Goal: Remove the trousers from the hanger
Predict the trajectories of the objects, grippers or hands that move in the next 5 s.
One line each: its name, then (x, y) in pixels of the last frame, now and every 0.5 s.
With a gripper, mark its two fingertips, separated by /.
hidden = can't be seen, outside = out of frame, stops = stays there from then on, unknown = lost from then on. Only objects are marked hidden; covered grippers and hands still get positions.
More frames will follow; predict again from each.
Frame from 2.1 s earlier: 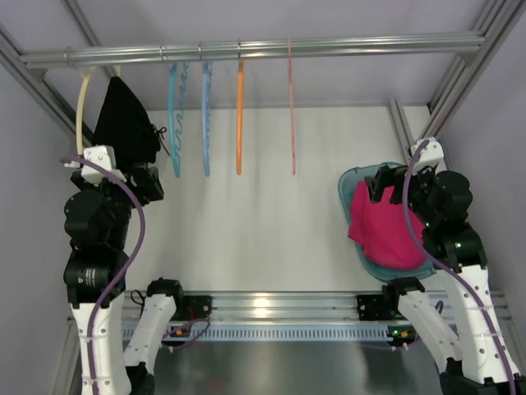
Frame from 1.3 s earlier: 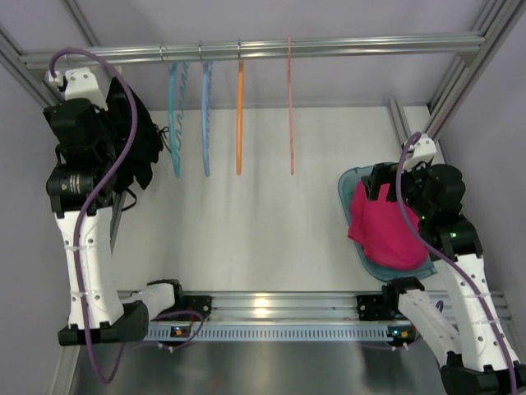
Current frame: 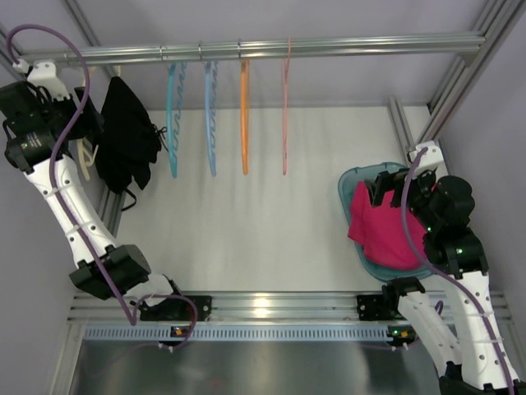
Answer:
cream plastic hanger: (89, 115) (90, 115) (92, 115) (94, 113) (96, 104) (96, 94) (109, 108) (148, 151) (191, 192) (226, 214) (232, 209)
black trousers: (125, 137) (125, 137) (128, 136) (129, 134) (128, 118) (125, 103) (136, 116) (173, 167) (209, 218) (234, 234) (242, 251)
teal plastic hanger: (175, 118) (175, 118) (175, 118) (175, 119) (176, 122) (175, 123) (175, 123) (181, 123) (194, 125) (206, 126) (215, 122)
robot's left gripper: (71, 122)/(101, 119) (89, 119)/(104, 116) (96, 114)/(100, 113) (97, 112)/(100, 111) (100, 110)/(103, 109) (99, 108)/(102, 107) (109, 125)/(113, 125) (154, 168)/(158, 169) (175, 205)/(178, 208) (199, 224)/(201, 228) (204, 212)/(205, 216)

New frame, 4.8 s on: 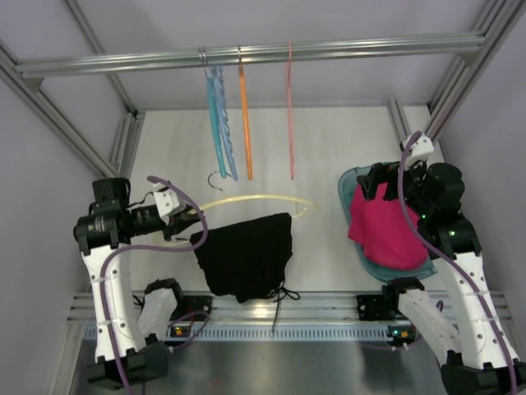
cream plastic hanger: (238, 212) (218, 203) (213, 204) (217, 203) (240, 200) (281, 191) (344, 188) (373, 147) (389, 108) stops
black trousers: (245, 255) (235, 244) (230, 243) (232, 239) (246, 247) (276, 229) (333, 238) (375, 199) (394, 151) (401, 149) (396, 148)
teal plastic hanger: (216, 122) (213, 123) (207, 123) stops
robot's left gripper: (203, 213)/(205, 217) (191, 207)/(193, 210) (184, 210)/(186, 213) (187, 203)/(189, 207) (207, 194)/(208, 199) (256, 184)/(256, 188) (313, 183)/(314, 188) (352, 156)/(355, 158) (370, 123)/(374, 125) (373, 126)/(378, 127) (374, 126)/(378, 127)
robot's right gripper: (359, 176)/(388, 170) (360, 172)/(390, 165) (361, 174)/(391, 167) (363, 176)/(393, 168) (362, 175)/(392, 168) (364, 175)/(394, 168) (420, 137)/(465, 135) (410, 159)/(455, 148) (375, 191)/(408, 175) (379, 175)/(415, 161) (378, 168)/(413, 155)

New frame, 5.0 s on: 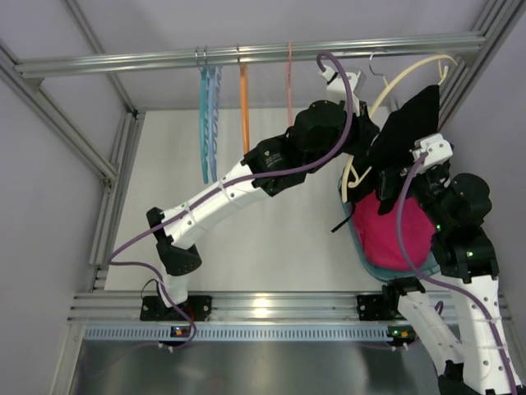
cream plastic hanger: (390, 106) (390, 105) (392, 109) (383, 129) (374, 144) (369, 141) (369, 120) (377, 102) (344, 76) (226, 59) (127, 118)
black trousers: (395, 148) (390, 146) (398, 148) (417, 138) (439, 132) (466, 165) (430, 187) (407, 199) (400, 203) (396, 206) (395, 206)
robot's left gripper: (373, 126)/(378, 127) (375, 127)/(379, 128) (375, 132)/(379, 133) (371, 140)/(375, 141) (357, 163)/(361, 164) (348, 155)/(352, 156) (351, 136)/(356, 137) (350, 126)/(355, 128) (322, 107)/(326, 111) (207, 81)/(211, 83) (105, 161)/(111, 161)
robot's right gripper: (377, 167)/(412, 155) (389, 160)/(406, 155) (415, 144)/(415, 144) (449, 124)/(450, 124) (485, 108)/(486, 108) (516, 143)/(517, 143) (462, 169)/(462, 169) (407, 191)/(407, 191) (373, 200)/(404, 194) (377, 180)/(411, 172) (374, 173)/(407, 165)

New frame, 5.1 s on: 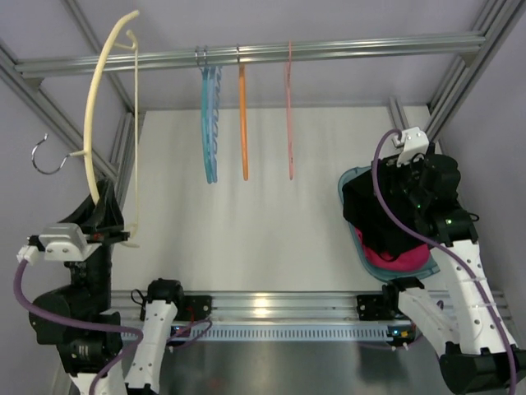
cream plastic hanger: (106, 132) (134, 174) (151, 151) (158, 108) (167, 98) (175, 91) (178, 98) (178, 104) (173, 95) (174, 87) (172, 81)
robot's left gripper: (103, 176)/(109, 176) (119, 203)/(125, 204) (140, 157)/(144, 159) (141, 112)/(145, 114) (148, 120)/(152, 122) (150, 127)/(163, 132) (139, 121)/(171, 132) (140, 111)/(172, 120) (161, 114)/(185, 116) (172, 111)/(189, 111) (179, 105)/(191, 104)

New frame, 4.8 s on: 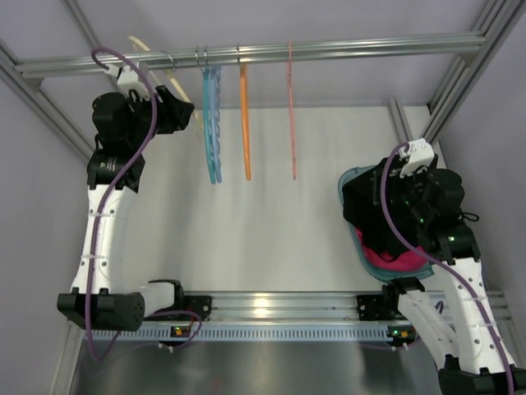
cream plastic hanger: (173, 86) (171, 75) (168, 75) (167, 85) (167, 90) (169, 91) (174, 92) (174, 113) (177, 111) (177, 112) (178, 116)
robot's left gripper: (176, 106)/(192, 105) (189, 102)/(190, 102) (191, 101)/(191, 101) (184, 99)/(184, 99) (184, 99)/(184, 99) (186, 99)/(186, 99) (183, 100)/(185, 94) (171, 100)/(180, 92) (169, 113)/(182, 109) (153, 117)/(183, 113) (153, 147)/(186, 150)

